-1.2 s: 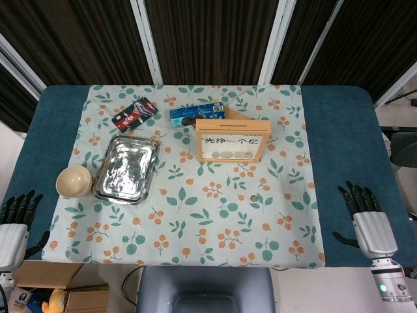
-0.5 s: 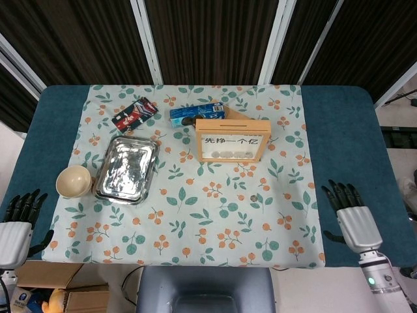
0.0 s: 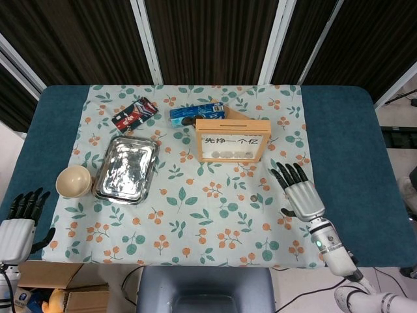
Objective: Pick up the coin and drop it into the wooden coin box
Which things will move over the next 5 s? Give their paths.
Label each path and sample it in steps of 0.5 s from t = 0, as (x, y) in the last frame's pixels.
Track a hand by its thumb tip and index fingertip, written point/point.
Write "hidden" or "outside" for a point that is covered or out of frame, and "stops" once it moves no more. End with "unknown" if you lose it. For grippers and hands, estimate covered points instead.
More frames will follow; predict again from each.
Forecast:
right robot hand: (282, 210)/(272, 170) (263, 208)/(252, 174) (258, 207)/(248, 181) (256, 207)/(250, 191) (256, 207)/(252, 196) (257, 206)/(253, 198) (257, 204)/(253, 198) (256, 203)/(253, 198) (256, 202)/(254, 198) (256, 204)/(255, 199) (257, 204)/(256, 200)

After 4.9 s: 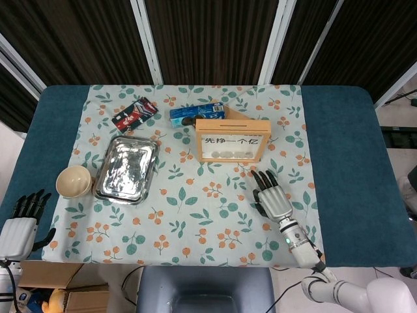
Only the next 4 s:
small silver coin: hidden (256, 202) hidden hidden hidden hidden hidden hidden (231, 147)
right robot hand: (257, 204)/(257, 201) (256, 205)/(255, 198) (257, 203)/(255, 197) (257, 203)/(257, 200) (260, 177)/(260, 174) (254, 138)/(255, 135) (243, 125)/(244, 122) (235, 127)/(237, 124) (233, 128)/(231, 108)

